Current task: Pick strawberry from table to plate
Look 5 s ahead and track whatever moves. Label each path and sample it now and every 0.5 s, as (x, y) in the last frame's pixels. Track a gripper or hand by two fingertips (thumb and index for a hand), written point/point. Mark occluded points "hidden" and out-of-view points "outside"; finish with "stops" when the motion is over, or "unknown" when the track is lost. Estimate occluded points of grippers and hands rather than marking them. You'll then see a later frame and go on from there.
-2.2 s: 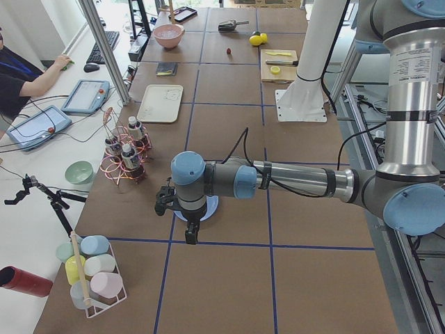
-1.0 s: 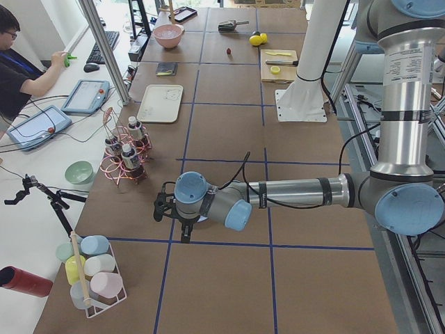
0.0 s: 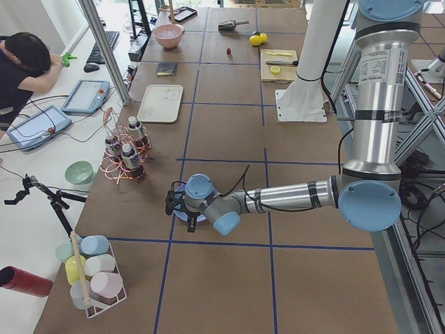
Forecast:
blue plate: (196, 207) (196, 207) (196, 207) (196, 207) (197, 198) (200, 173) (202, 141) (204, 109) (212, 99) (221, 99) (221, 100)
person's hand: (61, 65)/(62, 59) outside outside outside outside outside outside (60, 65)/(62, 61) (57, 67)/(59, 62) (53, 68)/(55, 64) (51, 69)/(54, 65)
robot's left gripper: (190, 228)/(192, 208) (189, 227)/(191, 211) (191, 227)/(192, 215) (192, 227)/(193, 217) (193, 221)/(193, 219) (193, 197)/(193, 196) (190, 159)/(190, 158) (206, 118)/(206, 117) (220, 108)/(220, 107) (226, 111)/(226, 111) (226, 115)/(224, 107)
robot's right gripper: (218, 5)/(218, 2) (218, 5)/(218, 1) (218, 5)/(218, 1) (218, 5)/(218, 1) (218, 5)/(218, 1) (218, 6)/(218, 1) (215, 5)/(214, 1) (213, 10)/(213, 6) (213, 19)/(214, 15) (213, 20)/(214, 17) (213, 23)/(215, 20)

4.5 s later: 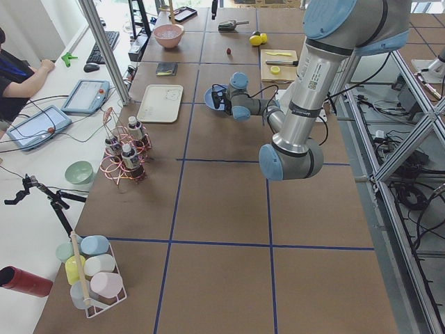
red strawberry: (229, 51) (229, 51) (229, 51) (229, 51) (229, 51) (229, 51) (228, 48) (226, 45) (223, 63) (220, 82) (217, 99)
robot's left gripper: (226, 111)/(226, 110) (226, 115)/(224, 107) (217, 111)/(215, 96) (204, 111)/(203, 96) (199, 117)/(199, 102) (198, 120)/(198, 105) (198, 122)/(198, 107) (188, 137)/(190, 121) (176, 170)/(183, 154) (167, 188)/(177, 172) (165, 191)/(174, 175)
robot's right gripper: (213, 20)/(214, 17) (213, 23)/(215, 20) (219, 37)/(220, 33) (225, 49)/(225, 43) (227, 53)/(227, 47) (227, 54)/(227, 50) (227, 53)/(227, 51) (224, 47)/(224, 45) (216, 62)/(216, 60) (217, 86)/(217, 82) (215, 101)/(215, 98)

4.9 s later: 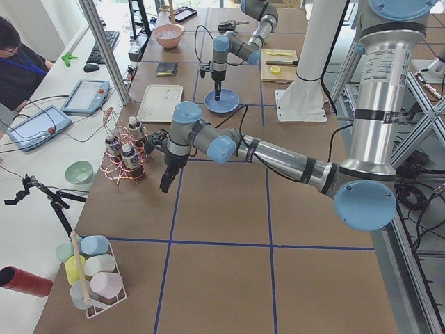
robot's left gripper: (165, 191)/(174, 175) (164, 191)/(174, 175) (163, 193)/(173, 177) (165, 202)/(175, 185) (166, 231)/(177, 210) (177, 241)/(185, 217) (181, 241)/(188, 217) stops
robot's right gripper: (215, 100)/(215, 97) (216, 103)/(216, 99) (219, 92)/(219, 83) (212, 58)/(211, 50) (211, 28)/(208, 21) (217, 12)/(215, 7) (217, 9)/(216, 4) (221, 7)/(220, 2) stops

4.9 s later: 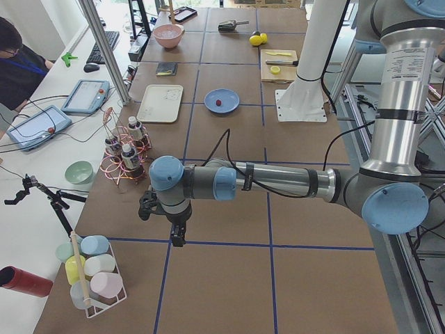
robot's left gripper: (182, 242)/(187, 218) (183, 243)/(187, 218) (183, 243)/(188, 219) (183, 243)/(187, 219) (183, 244)/(188, 219) (183, 244)/(188, 219) (183, 244)/(188, 219) (183, 243)/(188, 219) (183, 243)/(188, 219) (179, 240)/(185, 216) (167, 231)/(177, 208)
robot's right gripper: (221, 6)/(220, 2) (219, 6)/(220, 1) (219, 6)/(220, 1) (218, 5)/(219, 1) (218, 5)/(219, 1) (218, 5)/(219, 1) (218, 5)/(219, 1) (218, 5)/(219, 1) (218, 5)/(219, 0) (216, 4)/(216, 0) (212, 8)/(210, 4)

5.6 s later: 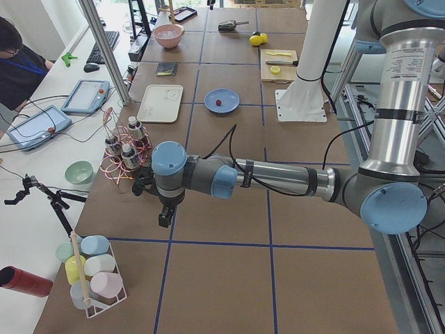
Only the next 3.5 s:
robot's left gripper: (168, 222)/(178, 199) (168, 218)/(178, 195) (168, 218)/(178, 195) (171, 226)/(179, 203) (179, 239)/(185, 215) stops
robot's right gripper: (211, 11)/(208, 7) (211, 12)/(208, 8) (210, 12)/(207, 8) (215, 12)/(213, 8) (218, 9)/(218, 5) stops

